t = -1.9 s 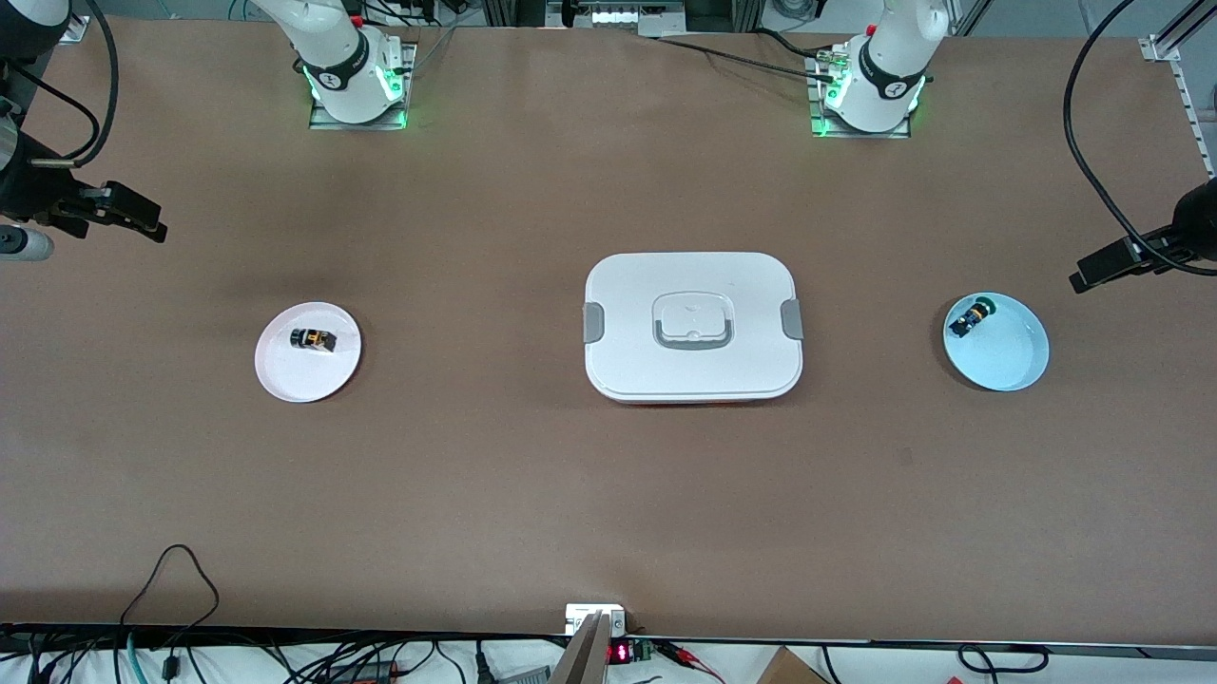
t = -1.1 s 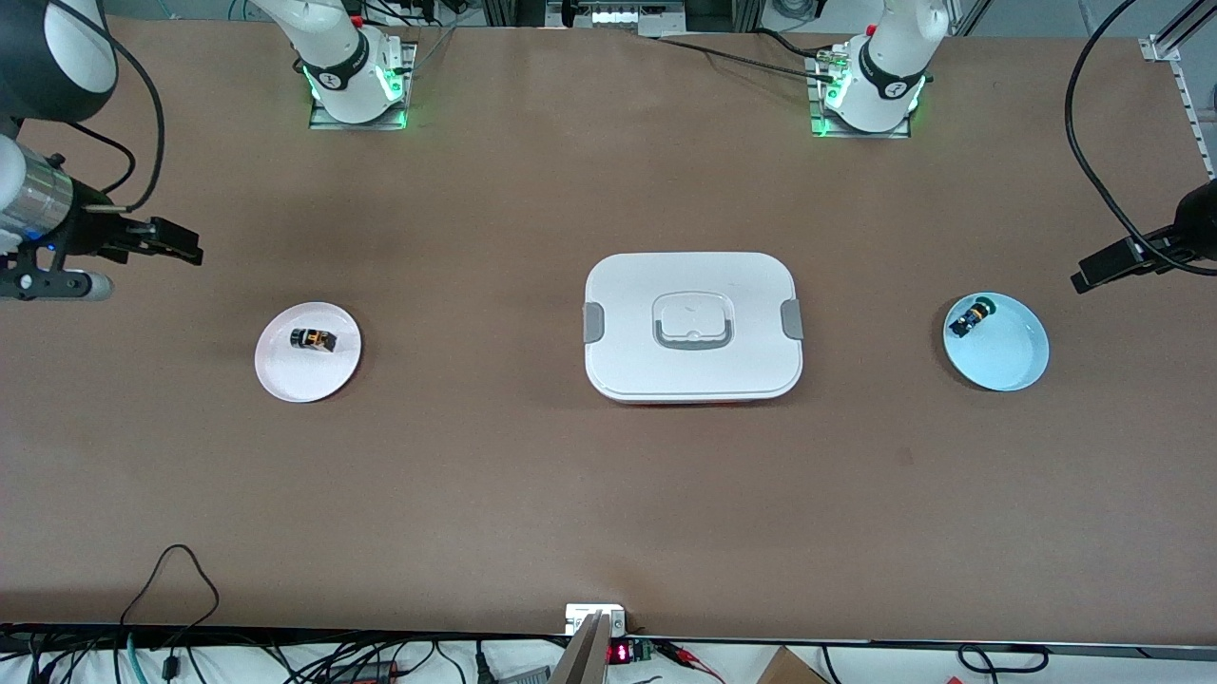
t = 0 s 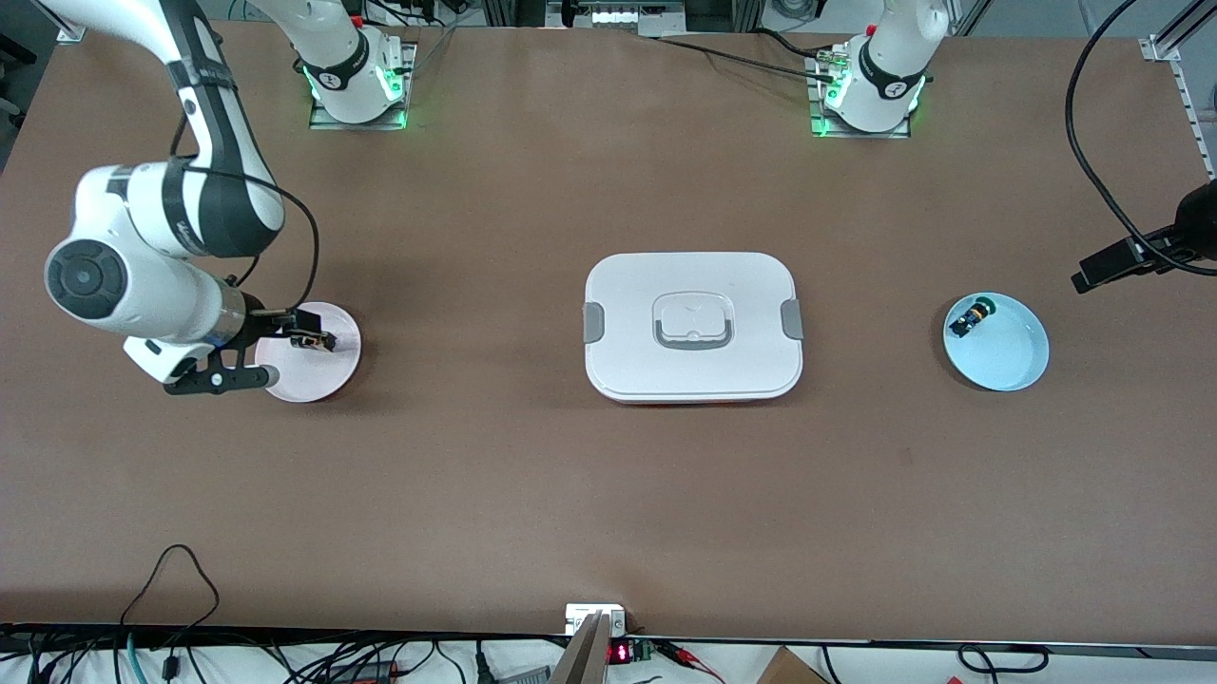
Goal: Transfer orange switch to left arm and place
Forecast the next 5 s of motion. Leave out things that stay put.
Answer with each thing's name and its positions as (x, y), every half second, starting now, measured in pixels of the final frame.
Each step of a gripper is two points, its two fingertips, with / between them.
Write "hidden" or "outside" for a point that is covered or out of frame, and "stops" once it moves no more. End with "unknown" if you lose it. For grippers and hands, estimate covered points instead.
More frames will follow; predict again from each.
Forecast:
orange and black switch: (314, 340) (314, 340) (314, 340) (314, 340) (314, 340) (314, 340) (314, 340) (314, 340) (317, 340) (348, 340) (378, 340)
robot's left gripper: (1077, 286)/(1150, 269) (1077, 286)/(1150, 269) (1078, 283)/(1152, 266) (1077, 282)/(1152, 266) (1076, 281)/(1151, 265) (1075, 280)/(1150, 264) (1077, 280)/(1151, 264) (1077, 280)/(1152, 264) (1074, 280)/(1149, 264) (1054, 277)/(1129, 265) (1026, 245)/(1086, 243)
robot's right gripper: (253, 338)/(312, 333) (273, 348)/(325, 346) (271, 350)/(322, 350) (274, 347)/(324, 347) (282, 339)/(330, 340) (286, 338)/(334, 339) (289, 339)/(336, 340) (296, 340)/(332, 341) (298, 341)/(335, 341) (307, 344)/(347, 341) (345, 359)/(387, 338)

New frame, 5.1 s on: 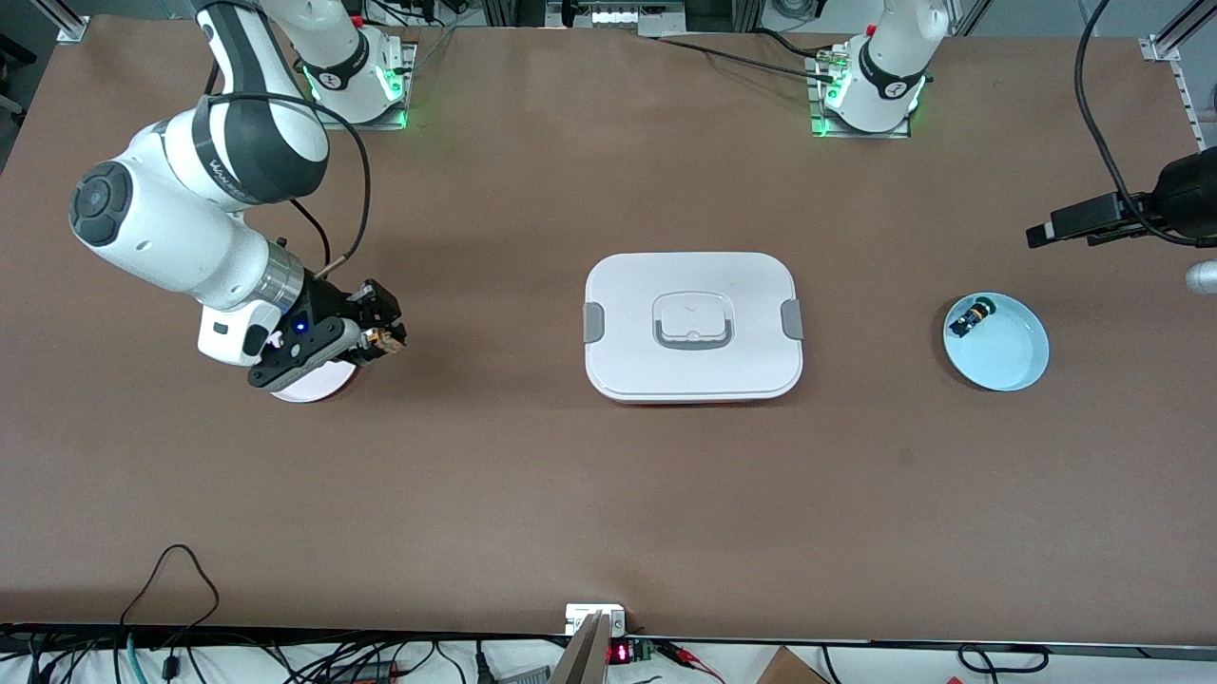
orange and black switch: (384, 340) (435, 327) (518, 285) (624, 254) (673, 257) (684, 254) (689, 254) (690, 255) (696, 256) (737, 266) (844, 288)
robot's left gripper: (1027, 239)/(1082, 239) (988, 229)/(1008, 235) (954, 235)/(935, 242) (863, 252)/(828, 261) (762, 237)/(742, 252) (710, 238)/(695, 250) (680, 239)/(670, 246) (672, 241)/(667, 245) (676, 241)/(671, 245) (711, 259)/(710, 265) (801, 296)/(811, 300)
robot's right gripper: (360, 359)/(399, 334) (430, 353)/(452, 306) (524, 316)/(533, 260) (635, 281)/(637, 219) (685, 290)/(686, 231) (695, 287)/(697, 225) (701, 281)/(702, 220) (700, 283)/(702, 222) (702, 286)/(704, 211) (677, 313)/(683, 231) (550, 385)/(567, 315)

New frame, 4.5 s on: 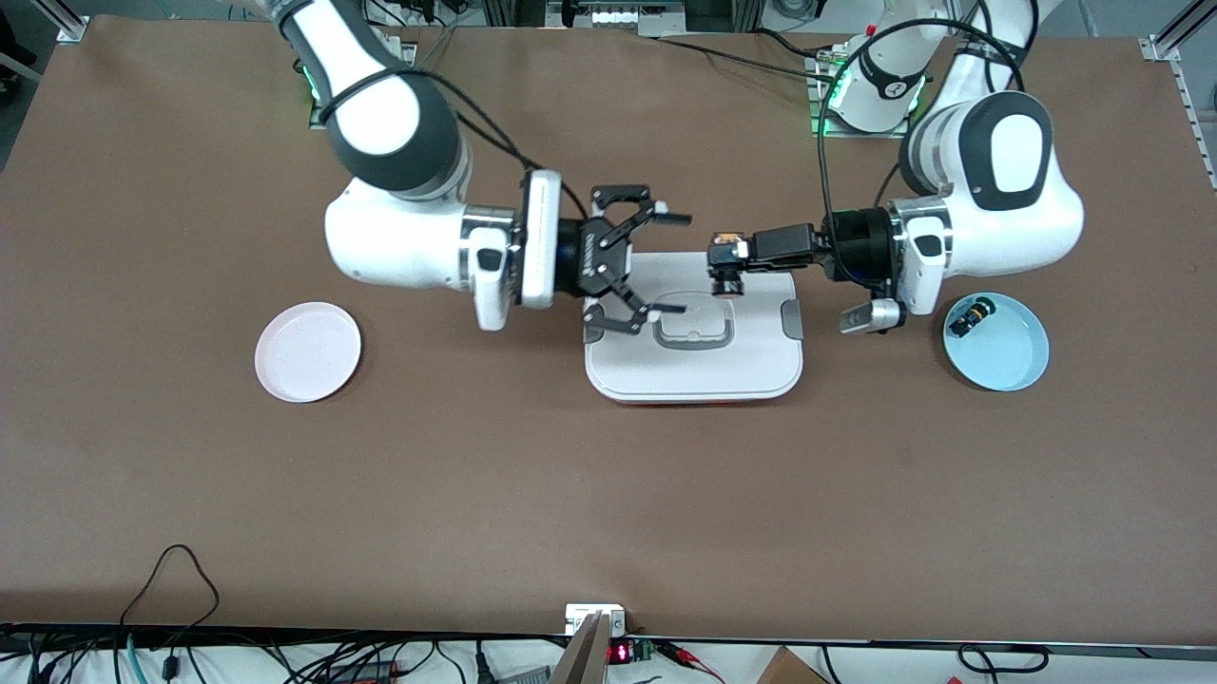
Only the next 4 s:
orange and black switch: (726, 264) (833, 285) (940, 307) (1004, 324) (1008, 334) (1013, 345) stops
robot's left gripper: (705, 255)/(703, 261) (789, 293)/(798, 298) (927, 304)/(944, 306) (1008, 333)/(1028, 334) (1007, 351)/(1026, 352) (1001, 353)/(1035, 357) (1050, 346)/(1115, 353) (1074, 249)/(1152, 254) (1055, 225)/(1133, 227)
robot's right gripper: (687, 303)/(692, 221) (554, 386)/(571, 314) (488, 358)/(512, 303) (395, 323)/(430, 302) (287, 275)/(344, 268) (133, 275)/(208, 278) (69, 288)/(141, 297) (75, 256)/(147, 263) (62, 260)/(136, 267)

